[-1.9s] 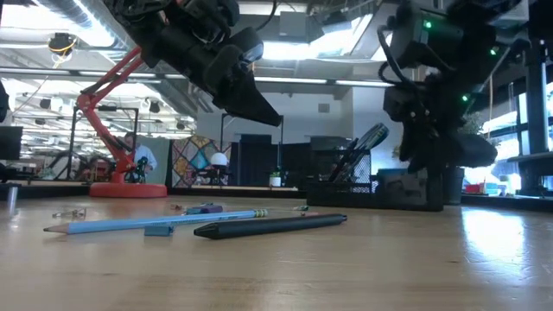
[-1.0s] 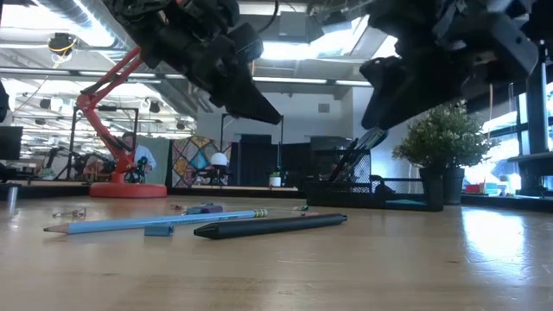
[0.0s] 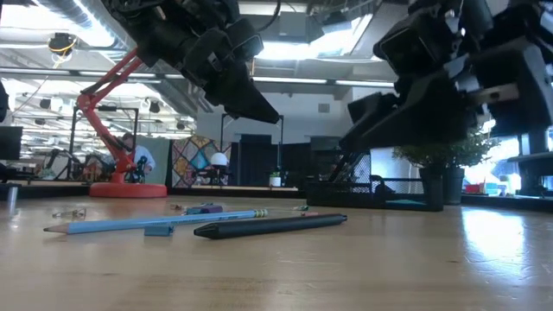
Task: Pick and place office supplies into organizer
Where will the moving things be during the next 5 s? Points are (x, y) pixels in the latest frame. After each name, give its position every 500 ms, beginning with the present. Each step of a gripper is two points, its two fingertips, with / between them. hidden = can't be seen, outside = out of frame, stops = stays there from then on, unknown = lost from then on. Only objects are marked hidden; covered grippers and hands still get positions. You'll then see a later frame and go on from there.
black pen: (270, 225) (268, 225) (259, 223) (264, 213) (299, 168) (331, 110) (355, 98) (356, 129) (351, 153) (348, 161) (347, 162)
robot's left gripper: (278, 121)/(277, 119) (278, 121)/(277, 119) (278, 122)/(277, 119) (278, 122)/(277, 119) (272, 129)/(271, 127) (264, 137)/(263, 135) (263, 138)/(261, 136) stops
robot's right gripper: (359, 139)/(339, 142) (336, 205)/(319, 200) (329, 227)/(311, 223) (321, 228)/(317, 227) (337, 158)/(333, 159) (372, 86)/(370, 85) (386, 71)/(385, 70) (372, 106)/(371, 106) (367, 136)/(366, 136) (369, 136)/(365, 134) (365, 103)/(361, 100)

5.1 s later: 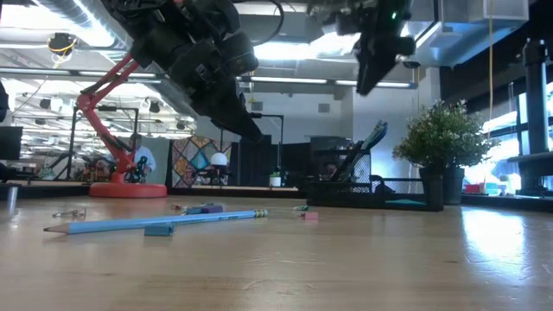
light blue pencil: (156, 222) (156, 222) (156, 222) (156, 222) (156, 222) (163, 222) (173, 221) (183, 220) (187, 220) (210, 221) (231, 220)
robot's left gripper: (260, 139)/(259, 137) (221, 119)/(218, 113) (199, 114)/(196, 94) (173, 163)/(176, 153) (170, 193)/(173, 192) (157, 215)/(163, 216) (142, 232)/(139, 234) (143, 233)/(140, 234) (158, 235)/(156, 235) (186, 234)/(185, 234) (213, 232)/(212, 233)
robot's right gripper: (364, 90)/(360, 88) (341, 64)/(338, 67) (301, 66)/(295, 72) (290, 85)/(285, 88) (294, 91)/(289, 94) (301, 98)/(295, 101) (305, 102)/(300, 105) (315, 96)/(309, 107) (345, 86)/(337, 100) (371, 127)/(354, 137) (321, 205)/(314, 198)

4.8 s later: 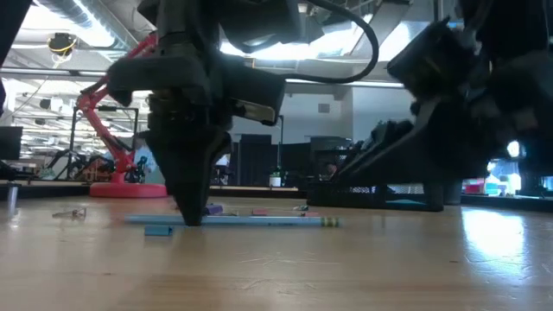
light blue pencil: (227, 220) (238, 220) (242, 220) (241, 220) (241, 219) (244, 219) (246, 219) (251, 219) (263, 219) (267, 201) (302, 210)
robot's left gripper: (206, 233)/(205, 233) (214, 232)/(213, 232) (213, 232)/(212, 233) (213, 232)/(213, 232) (216, 230)/(216, 230) (221, 218)/(221, 218) (257, 160)/(255, 156) (254, 147)/(251, 145) (242, 124)/(240, 120) (227, 152)/(225, 147) (215, 129)/(213, 124)
robot's right gripper: (348, 178)/(334, 179) (318, 217)/(315, 208) (318, 236)/(315, 229) (322, 243)/(320, 238) (321, 248)/(320, 246) (321, 248)/(320, 247) (317, 243)/(316, 242) (318, 227)/(318, 227) (326, 214)/(326, 214) (324, 207)/(324, 207) (354, 173)/(354, 173)

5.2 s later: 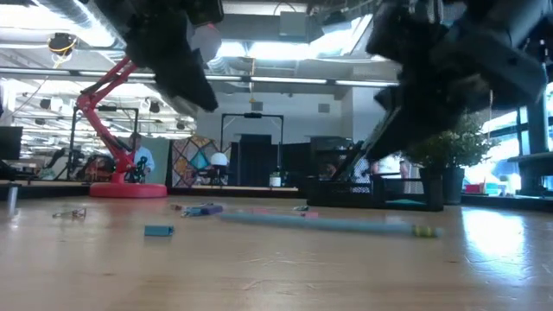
light blue pencil: (327, 225) (313, 246) (313, 250) (313, 250) (309, 246) (299, 230) (326, 220) (337, 217) (341, 216) stops
blue binder clip: (159, 231) (147, 233) (140, 234) stops
robot's left gripper: (215, 108)/(213, 102) (218, 80)/(205, 71) (232, 145)/(204, 144) (231, 234)/(194, 246) (224, 255)/(210, 262) (241, 251)/(241, 251) (295, 230)/(295, 230) (307, 223)/(308, 223) (314, 220)/(316, 219) (315, 218)/(316, 217) (311, 220)/(312, 220)
robot's right gripper: (368, 154)/(368, 154) (361, 132)/(361, 132) (353, 125)/(353, 126) (354, 126)/(354, 127) (356, 128)/(356, 128) (389, 115)/(387, 116) (413, 98)/(411, 100) (434, 122)/(421, 125) (431, 157)/(416, 158) (436, 198)/(418, 194) (426, 210)/(408, 204)

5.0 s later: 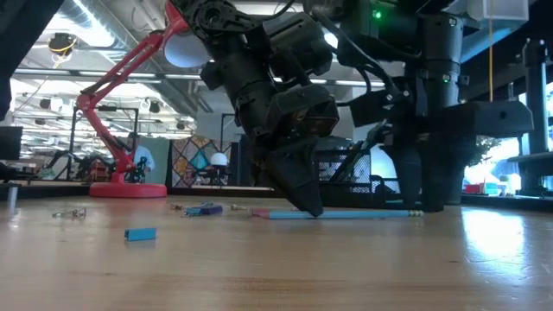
light blue pencil: (341, 214) (342, 214) (342, 214) (343, 214) (347, 214) (347, 214) (347, 214) (347, 213) (347, 213) (373, 206) (361, 171)
robot's left gripper: (311, 220)/(312, 220) (313, 219)/(314, 218) (314, 219)/(315, 218) (316, 217)/(317, 216) (321, 215)/(322, 214) (320, 215)/(322, 215) (320, 215)/(321, 214) (323, 214)/(324, 213) (323, 197)/(327, 194) (287, 171)/(288, 169) (226, 173)/(227, 171)
robot's right gripper: (426, 210)/(408, 204) (421, 210)/(403, 204) (421, 213)/(404, 207) (428, 223)/(413, 218) (433, 225)/(419, 221) (436, 225)/(425, 223) (435, 226)/(429, 224) (433, 226)/(431, 225) (433, 225)/(431, 225) (447, 202)/(445, 201) (427, 137)/(425, 137)

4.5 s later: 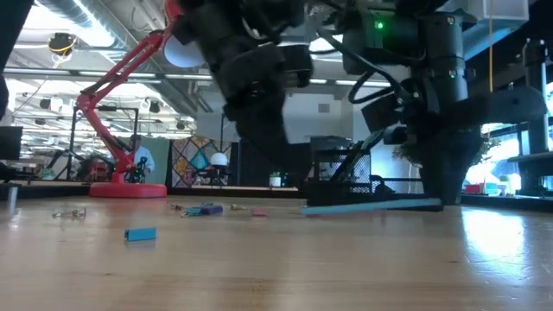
light blue pencil: (373, 206) (361, 171) (349, 135) (337, 106) (327, 107) (308, 99) (300, 92) (301, 92) (302, 90) (309, 100) (317, 68)
robot's left gripper: (287, 171)/(288, 169) (226, 173)/(227, 171) (216, 184)/(218, 184) (255, 153)/(257, 154) (279, 95)/(280, 100) (281, 88)/(280, 100) (277, 91)/(276, 104) (273, 103)/(273, 106) (274, 105)/(273, 106) (283, 121)/(283, 122) (308, 93)/(308, 93)
robot's right gripper: (447, 202)/(445, 201) (427, 137)/(425, 137) (392, 93)/(391, 93) (390, 100)/(389, 99) (388, 100)/(389, 101) (351, 89)/(352, 91) (348, 81)/(349, 82) (348, 81)/(349, 82) (344, 79)/(346, 85) (335, 58)/(336, 68) outside/(347, 8)

